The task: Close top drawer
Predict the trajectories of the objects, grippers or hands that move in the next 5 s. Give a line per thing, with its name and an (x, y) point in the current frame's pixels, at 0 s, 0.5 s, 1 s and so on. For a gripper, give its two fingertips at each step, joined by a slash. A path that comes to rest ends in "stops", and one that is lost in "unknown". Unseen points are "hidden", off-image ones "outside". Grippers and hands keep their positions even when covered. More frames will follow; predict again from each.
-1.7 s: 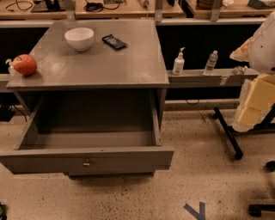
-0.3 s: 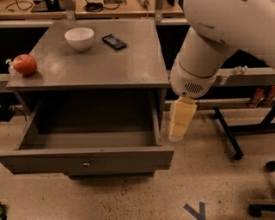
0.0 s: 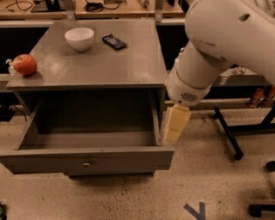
grey top drawer: (90, 132) (90, 132) (90, 132) (90, 132) (90, 132) (90, 132) (91, 129) (91, 126) (91, 123) (92, 121) (92, 119)
gripper with yellow fingers: (169, 144)/(165, 140) (154, 154)/(152, 151) (147, 160)/(145, 157) (143, 164)/(141, 161) (137, 167)/(135, 164) (132, 167)/(129, 164) (128, 160)/(126, 158) (125, 152)/(123, 150) (124, 146)/(122, 144) (123, 142)/(122, 140) (122, 138)/(121, 136)

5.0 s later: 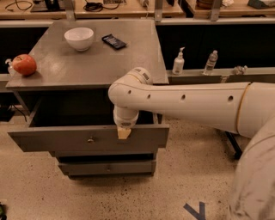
gripper with yellow fingers: (122, 138)/(121, 136) (123, 137)/(122, 135) (124, 134)/(123, 132) (125, 131)/(123, 128) (127, 133)/(126, 130) (129, 139)/(127, 137) (128, 149)/(127, 146) (127, 151)/(125, 148) (125, 156)/(124, 153) (118, 160)/(117, 157) (115, 160)/(114, 157)

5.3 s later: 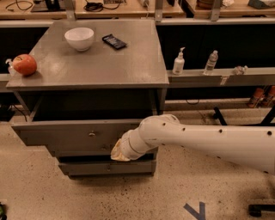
grey top drawer: (93, 115) (93, 115) (93, 115) (93, 115) (94, 113) (95, 109) stops
gripper with yellow fingers: (113, 159)/(113, 155) (111, 159)/(110, 156) (109, 160)/(108, 156) (108, 157)/(107, 154) (109, 149)/(109, 145) (111, 141)/(110, 138) (113, 138)/(112, 135) (112, 141)/(111, 138) (110, 151)/(110, 147) (111, 147)/(111, 144) (112, 143)/(111, 140)

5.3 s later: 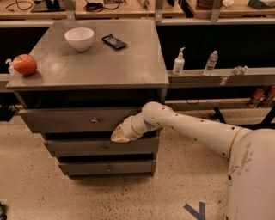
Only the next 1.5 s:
gripper with yellow fingers: (113, 141)/(112, 137) (113, 141)/(112, 138) (113, 142)/(112, 139) (111, 156)/(110, 152)

